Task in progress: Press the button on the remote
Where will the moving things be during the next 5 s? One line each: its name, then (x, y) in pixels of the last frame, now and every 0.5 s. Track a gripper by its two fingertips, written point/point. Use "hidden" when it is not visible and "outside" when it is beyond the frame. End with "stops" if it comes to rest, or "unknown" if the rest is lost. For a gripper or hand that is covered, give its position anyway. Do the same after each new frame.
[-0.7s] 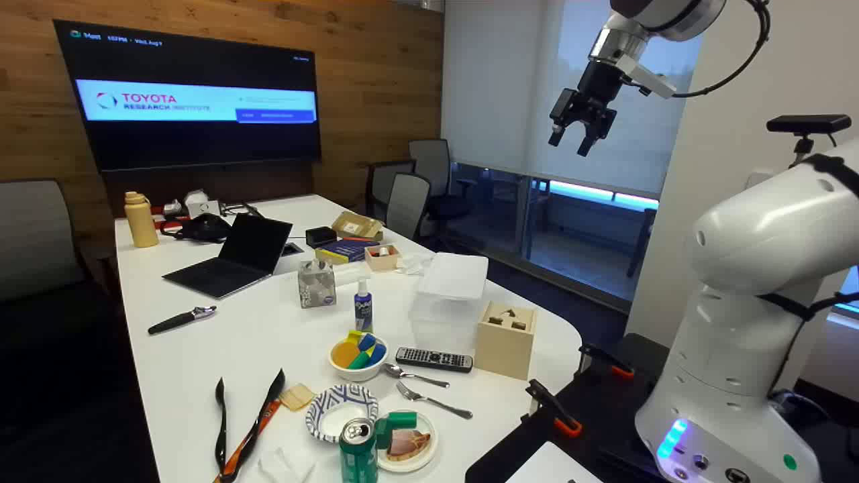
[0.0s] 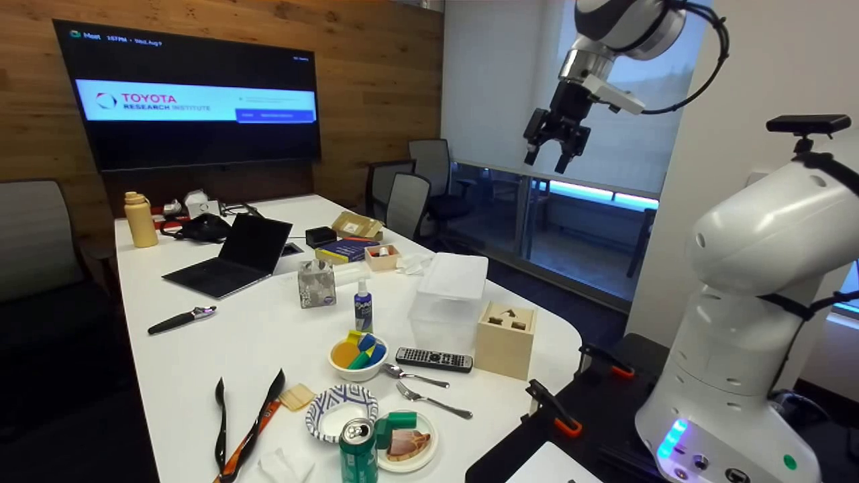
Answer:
gripper: (555, 174)/(527, 166) (494, 240)/(460, 238) (463, 299)/(433, 296) (437, 333)/(427, 332) (436, 346)/(435, 346) (436, 346)/(436, 346) (435, 351)/(435, 351) (435, 355)/(435, 355) stops

